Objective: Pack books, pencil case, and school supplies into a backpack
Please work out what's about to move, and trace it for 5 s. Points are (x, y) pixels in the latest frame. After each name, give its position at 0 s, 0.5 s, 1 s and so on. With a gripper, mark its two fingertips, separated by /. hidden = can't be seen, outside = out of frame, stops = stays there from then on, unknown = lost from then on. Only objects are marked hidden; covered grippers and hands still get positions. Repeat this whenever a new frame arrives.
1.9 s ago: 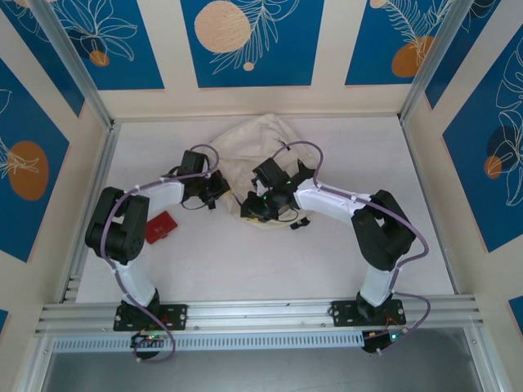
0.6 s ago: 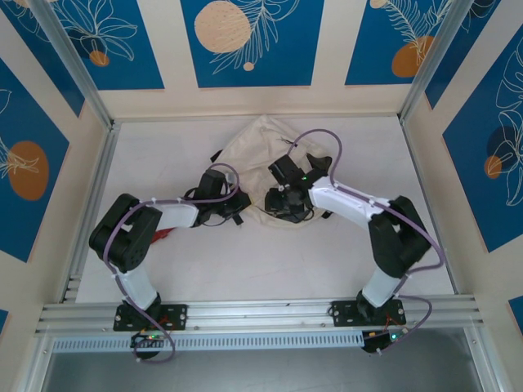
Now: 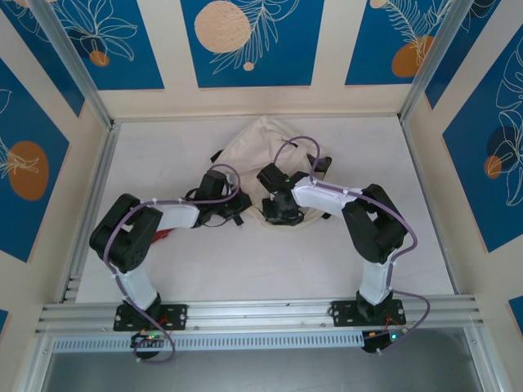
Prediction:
robot's left gripper: (254, 201)/(254, 201) (254, 201)/(254, 201) (253, 203)/(254, 203) (259, 206)/(259, 206) (257, 207)/(257, 207) (255, 207)/(256, 206) (252, 215)/(257, 208) (265, 219)/(270, 211) (270, 218)/(270, 218) (269, 221)/(269, 221) (261, 221)/(267, 217)
robot's right gripper: (275, 213)/(278, 212) (267, 209)/(268, 209) (283, 204)/(283, 204) (296, 205)/(296, 205) (266, 205)/(266, 205) (275, 210)/(275, 210) (273, 202)/(273, 202) (276, 204)/(277, 205) (282, 204)/(282, 205) (280, 205)/(281, 206) (280, 210)/(280, 210)

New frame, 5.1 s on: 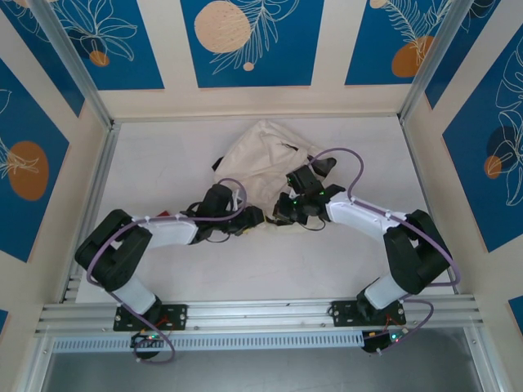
cream backpack: (274, 177) (274, 177) (271, 176) (263, 175) (260, 173) (273, 183) (289, 198) stops
robot's left gripper: (257, 221)/(266, 216) (264, 212)/(264, 212) (268, 211)/(268, 211) (224, 194)/(225, 193) (219, 179)/(219, 179) (238, 175)/(239, 175) (228, 164)/(242, 161) (216, 196)/(232, 191) (228, 191)/(232, 189) (229, 192)/(229, 192) (228, 195)/(228, 195)
robot's right gripper: (278, 210)/(278, 210) (285, 213)/(285, 213) (294, 208)/(295, 208) (238, 189)/(251, 192) (279, 171)/(297, 174) (278, 213)/(297, 216) (270, 196)/(287, 201) (247, 181)/(258, 181) (243, 183)/(250, 181) (247, 182)/(247, 182) (255, 174)/(255, 174)

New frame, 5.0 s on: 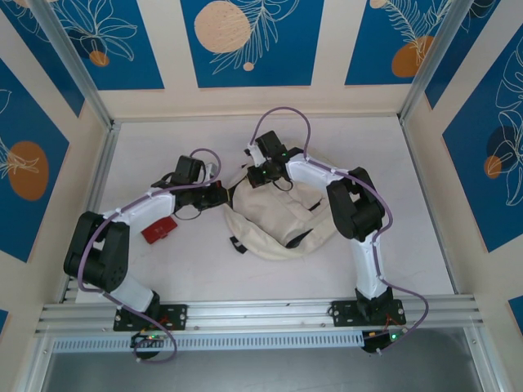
robot's left gripper: (228, 195)/(228, 195) (223, 174)/(239, 171) (241, 170)/(255, 170) (254, 173)/(254, 173) (255, 173)/(255, 173) (255, 174)/(255, 174) (255, 171)/(255, 171) (255, 168)/(255, 168) stops
robot's right gripper: (255, 174)/(255, 174) (258, 176)/(258, 176) (257, 180)/(257, 180) (258, 181)/(259, 181) (253, 187)/(253, 187) (244, 192)/(245, 192) (262, 182)/(262, 182) (248, 191)/(255, 190) (249, 181)/(250, 181) (260, 175)/(260, 175) (256, 182)/(256, 182)

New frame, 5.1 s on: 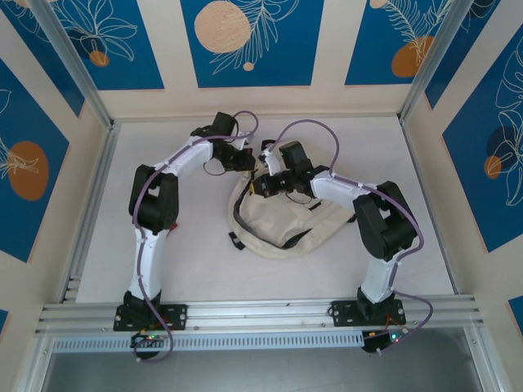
robot's left gripper: (255, 166)/(255, 166) (253, 165)/(253, 165) (248, 162)/(250, 162) (222, 177)/(237, 172) (232, 199)/(246, 193) (243, 200)/(250, 197) (242, 193)/(242, 193) (229, 179)/(229, 179) (213, 186)/(227, 177) (240, 201)/(242, 200) (236, 201)/(237, 201)
robot's right gripper: (253, 184)/(254, 184) (239, 203)/(239, 203) (246, 218)/(246, 218) (245, 213)/(246, 213) (246, 212)/(246, 212) (247, 213)/(247, 213) (246, 219)/(246, 219) (262, 231)/(262, 231) (255, 224)/(256, 224) (254, 226)/(255, 226) (279, 224)/(279, 224)

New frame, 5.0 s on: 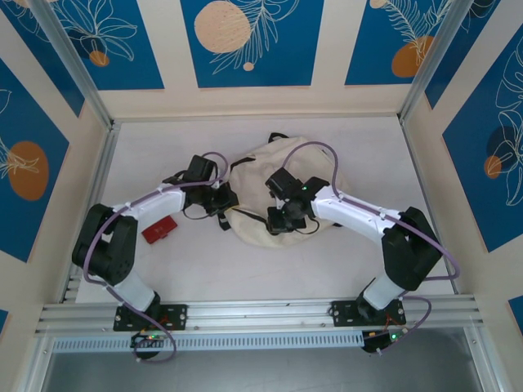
cream backpack: (286, 191) (284, 189) (283, 188) (282, 189) (281, 189) (280, 188) (280, 187) (286, 189) (294, 192) (302, 195) (305, 197)
robot's left gripper: (236, 201)/(237, 201) (232, 197)/(232, 197) (231, 192)/(232, 192) (227, 193)/(228, 192) (215, 197)/(227, 190) (226, 207)/(234, 201) (231, 204)/(232, 204) (229, 203)/(230, 203) (227, 205)/(228, 205) (209, 195)/(227, 189) (245, 175)/(263, 173)
robot's right gripper: (279, 224)/(279, 224) (260, 226)/(261, 226) (245, 215)/(245, 215) (266, 225)/(266, 225) (254, 229)/(254, 229) (241, 222)/(241, 222) (232, 214)/(232, 214) (248, 219)/(248, 219) (278, 229)/(278, 229) (335, 229)/(335, 229) (326, 187)/(344, 197)

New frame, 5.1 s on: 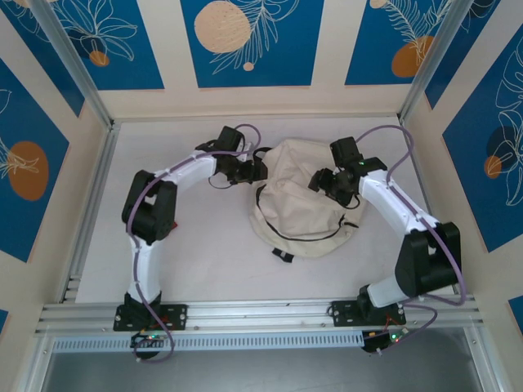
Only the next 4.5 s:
cream backpack: (306, 198) (302, 201) (289, 205) (276, 208) (266, 212) stops
small red wallet: (159, 228) (159, 228) (159, 228) (159, 228) (159, 228) (159, 228) hidden (159, 228) (159, 228) (174, 222)
robot's left gripper: (250, 177)/(266, 175) (252, 193)/(252, 193) (211, 194)/(225, 193) (270, 184)/(285, 187) (295, 196)/(304, 198) (298, 197)/(298, 197) (276, 195)/(276, 195) (208, 188)/(230, 187) (137, 229)/(163, 215) (156, 226)/(173, 215)
robot's right gripper: (320, 184)/(338, 194) (299, 187)/(317, 194) (282, 182)/(299, 190) (318, 183)/(329, 195) (319, 188)/(330, 200) (314, 191)/(324, 203) (306, 200)/(311, 204) (302, 197)/(313, 204) (281, 188)/(301, 195) (258, 194)/(278, 199)

